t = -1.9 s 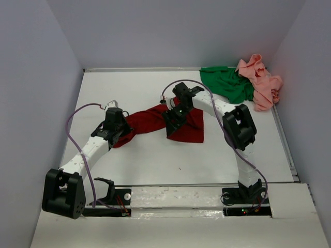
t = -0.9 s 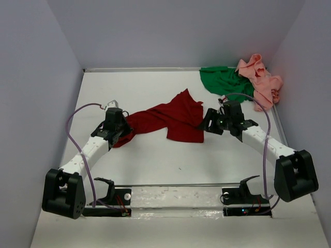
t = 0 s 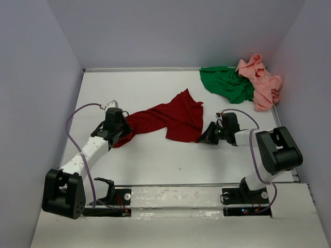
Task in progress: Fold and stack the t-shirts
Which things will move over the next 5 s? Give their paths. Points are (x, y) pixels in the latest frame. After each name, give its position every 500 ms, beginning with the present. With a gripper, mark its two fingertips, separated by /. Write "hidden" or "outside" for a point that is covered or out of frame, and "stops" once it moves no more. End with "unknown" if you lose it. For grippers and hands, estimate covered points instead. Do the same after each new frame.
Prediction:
red t-shirt: (164, 120) (168, 119) (172, 118) (174, 118) (175, 120) (177, 121) stops
left gripper: (129, 131)/(128, 133) (129, 131)/(128, 133) (129, 132)/(127, 133) (129, 132)/(128, 133) (143, 125)/(144, 128) (163, 116)/(169, 119) (174, 113)/(183, 115) (173, 121)/(182, 117) (173, 120)/(183, 116) (172, 122)/(182, 118) (171, 121)/(181, 117)
right gripper: (199, 141)/(198, 139) (210, 123)/(209, 121) (221, 105)/(220, 103) (226, 101)/(224, 99) (225, 108)/(224, 106) (224, 116)/(223, 114) (223, 121)/(222, 119) stops

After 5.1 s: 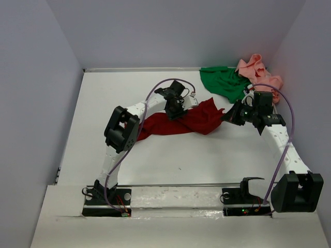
red t-shirt: (177, 122) (177, 120) (174, 114) (178, 120) (178, 123) (176, 124) stops
left gripper: (171, 120)/(180, 117) (171, 116)/(173, 115) (172, 105)/(175, 104) (182, 117)/(184, 116) (175, 127)/(179, 127) (165, 114)/(174, 118) (159, 104)/(167, 112) (158, 100)/(167, 109) (155, 94)/(170, 97) (158, 55)/(174, 59) (160, 16)/(179, 22)
right gripper: (221, 120)/(221, 118) (221, 120)/(221, 118) (221, 120)/(220, 118) (221, 120)/(220, 118) (221, 120)/(220, 118) (221, 120)/(220, 118) (220, 117)/(220, 115) (219, 113)/(218, 112) (218, 108)/(217, 106) (222, 107)/(221, 106) (225, 106)/(225, 105)

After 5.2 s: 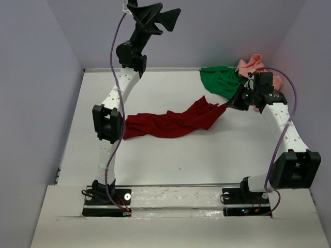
left gripper: (161, 4)/(180, 9) (132, 0)/(154, 0) outside outside (137, 58)/(155, 59) (126, 78)/(145, 79) (140, 89)/(156, 94) (145, 93)/(161, 101) (149, 97)/(165, 108) (153, 102)/(167, 112) (158, 108)/(169, 116)

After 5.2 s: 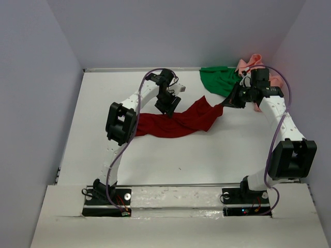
red t-shirt: (175, 122) (175, 122) (175, 122) (175, 122) (175, 122) (171, 117) (168, 101) (170, 86) (176, 96) (174, 103) (174, 104)
left gripper: (161, 111)/(170, 117) (158, 112)/(167, 117) (155, 112)/(165, 118) (158, 112)/(168, 117) (160, 113)/(170, 119) (155, 105)/(160, 108) (151, 85)/(153, 85) (154, 81)/(156, 81) (163, 107)/(170, 106) (165, 97)/(182, 96) (150, 100)/(164, 98)
right gripper: (222, 105)/(222, 104) (222, 105)/(221, 104) (222, 106)/(221, 104) (222, 106)/(221, 104) (222, 106)/(221, 104) (222, 100)/(221, 98) (220, 83)/(219, 81) (218, 63)/(218, 61) (220, 66)/(220, 65) (219, 71)/(219, 69) (219, 74)/(218, 73)

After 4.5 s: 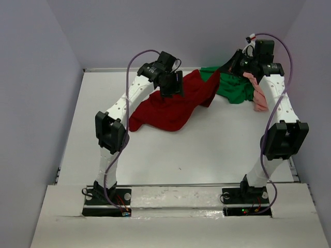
red t-shirt: (174, 103) (174, 104) (174, 104) (174, 104) (174, 104) (174, 104) (174, 104) (172, 101) (169, 100) (167, 116) (171, 147)
left gripper: (165, 97)/(182, 96) (150, 100)/(164, 98) (142, 101)/(153, 99) (141, 100)/(151, 97) (141, 101)/(150, 99) (145, 106)/(148, 105) (146, 102)/(149, 101) (142, 82)/(144, 82) (123, 85)/(125, 84) (92, 99)/(94, 98) (64, 109)/(67, 108)
right gripper: (219, 71)/(219, 69) (219, 74)/(218, 73) (219, 77)/(218, 76) (219, 78)/(218, 76) (219, 78)/(218, 76) (219, 78)/(218, 76) (219, 79)/(218, 77) (218, 80)/(218, 79) (221, 81)/(221, 80) (237, 94)/(237, 92) (256, 100)/(256, 97)

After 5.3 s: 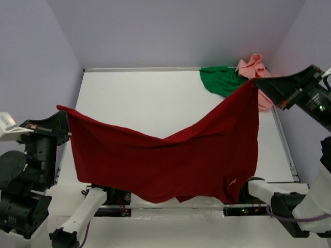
red t-shirt: (176, 158) (178, 127) (181, 97) (183, 109) (184, 149) (193, 156) (175, 153) (169, 158) (170, 157) (168, 151) (167, 145)
left gripper: (64, 111)/(67, 111) (76, 92)/(79, 92) (89, 74)/(92, 73) (77, 81)/(79, 81) (46, 106)/(50, 106) (42, 100)/(45, 100) (78, 101)/(81, 101) (110, 107)/(112, 106) (123, 107)/(125, 106) (123, 97)/(125, 96) (121, 86)/(123, 85)
right gripper: (254, 83)/(254, 80) (251, 61)/(251, 59) (248, 40)/(248, 37) (260, 66)/(260, 62) (283, 104)/(284, 100) (298, 76)/(300, 72) (248, 85)/(248, 82) (220, 97)/(220, 95) (211, 89)/(210, 87) (207, 81)/(206, 80) (205, 79)/(205, 78)

